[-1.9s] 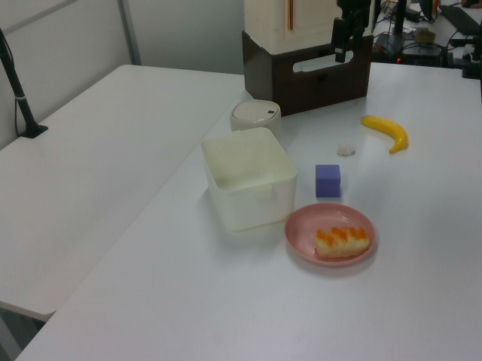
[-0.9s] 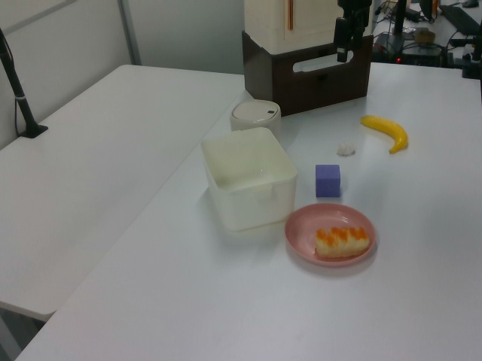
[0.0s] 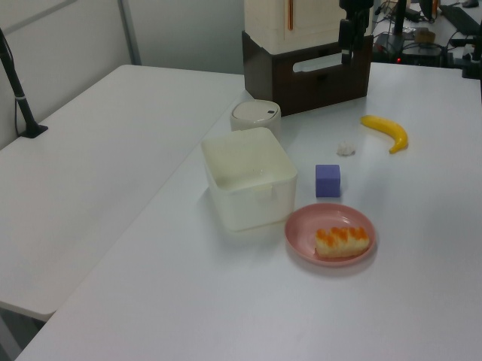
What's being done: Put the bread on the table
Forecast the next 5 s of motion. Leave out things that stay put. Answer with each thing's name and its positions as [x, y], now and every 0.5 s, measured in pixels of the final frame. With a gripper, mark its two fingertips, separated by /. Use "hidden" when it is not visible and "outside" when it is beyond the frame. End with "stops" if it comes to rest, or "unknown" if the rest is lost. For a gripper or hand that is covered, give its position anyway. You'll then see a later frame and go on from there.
gripper: [358, 51]/[347, 64] [360, 52]/[349, 66] [360, 54]/[351, 68] [362, 60]/[357, 75] [366, 92]/[368, 113] [362, 130]/[360, 157] [360, 156]/[351, 186] [363, 179]/[362, 212] [355, 197]/[356, 227] [348, 223]/[350, 254] [345, 233]/[346, 251]

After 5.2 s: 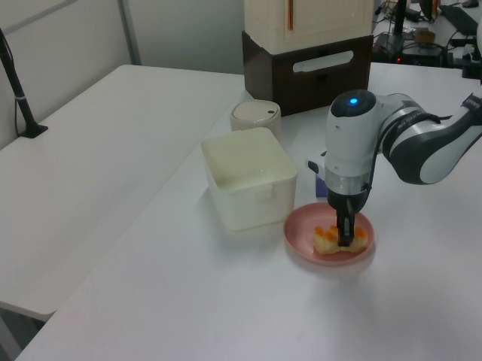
bread with orange top: [340, 240] [358, 193] [364, 155] [374, 129] [380, 129] [371, 148] [374, 156] [377, 162] stops
gripper: [344, 236]/[344, 245] [364, 189]/[366, 192] [366, 150]/[369, 152] [377, 124]/[379, 126] [384, 126]/[386, 128] [374, 147]/[376, 149] [371, 143]/[378, 154] [366, 134]/[381, 154] [359, 99]/[372, 117] [361, 62]/[368, 77] [358, 44]/[349, 57]

